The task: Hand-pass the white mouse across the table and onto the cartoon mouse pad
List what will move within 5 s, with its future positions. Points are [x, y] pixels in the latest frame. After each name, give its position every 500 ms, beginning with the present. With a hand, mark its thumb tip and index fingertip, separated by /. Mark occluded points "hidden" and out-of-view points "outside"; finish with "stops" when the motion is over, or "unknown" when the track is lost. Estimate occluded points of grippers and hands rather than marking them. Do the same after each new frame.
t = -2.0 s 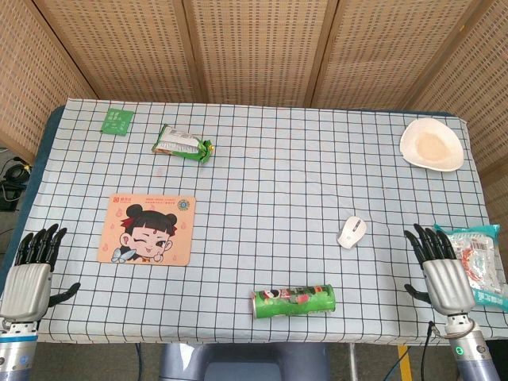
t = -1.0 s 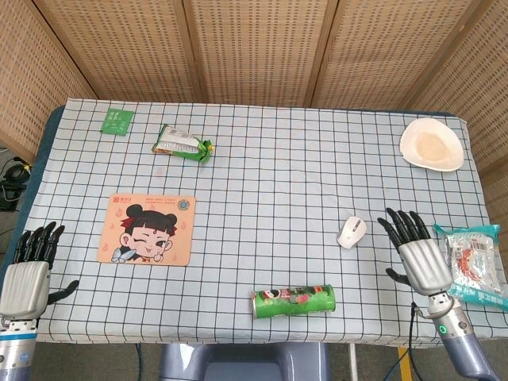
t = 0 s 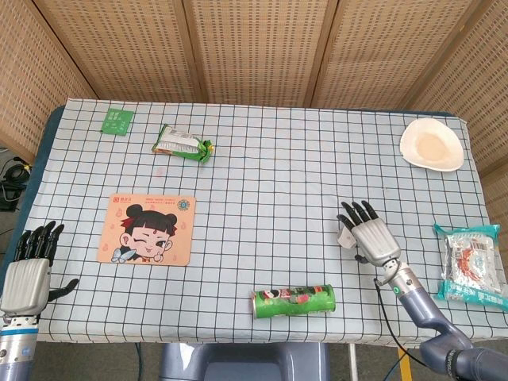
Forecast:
white computer mouse: [352, 232] [352, 232] [352, 232] [350, 233] [337, 230] [314, 223] [264, 230] [243, 237] [235, 240] stops
right robot hand: [356, 257]/[337, 216] [359, 252]/[342, 215] [354, 251]/[339, 218] [351, 250]/[337, 222] [338, 247]/[324, 220] [317, 239]/[299, 213] [268, 243]/[245, 225] [248, 249]/[228, 237] [242, 251]/[218, 242] [242, 251]/[217, 241] [259, 243]/[235, 222]

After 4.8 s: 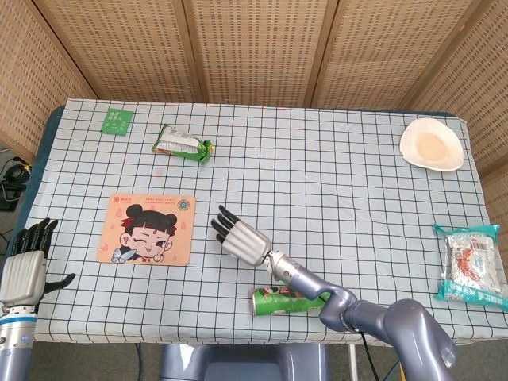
white computer mouse: [233, 240] [233, 240] [233, 240] [233, 240] [233, 240] [233, 240] [233, 240] [233, 240] [231, 239] [191, 237] [154, 235]
left robot hand: [75, 275]/[57, 221] [76, 275]/[60, 221] [84, 277]/[71, 223] [92, 273]/[85, 218] [121, 235]/[144, 198] [167, 243]/[197, 210] [202, 248]/[237, 219] [218, 249]/[250, 225] [224, 251]/[250, 229] [182, 249]/[210, 230] [145, 247]/[172, 231]
right robot hand: [242, 251]/[217, 237] [283, 230]/[262, 200] [348, 221]/[340, 183] [397, 244]/[401, 202] [403, 248]/[409, 208] [408, 245]/[415, 206] [413, 243]/[421, 205] [417, 240]/[426, 204] [420, 239]/[429, 203] [418, 239]/[428, 204] [416, 241]/[425, 205]

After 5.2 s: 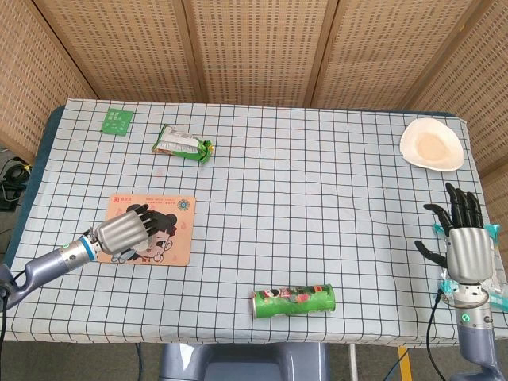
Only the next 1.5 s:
left robot hand: [132, 247]/[157, 231] [136, 256]/[164, 240] [139, 255]/[172, 231] [142, 253]/[167, 218]
right robot hand: [415, 241]/[424, 206] [415, 242]/[423, 206] [414, 243]/[422, 207] [408, 249]/[413, 211]

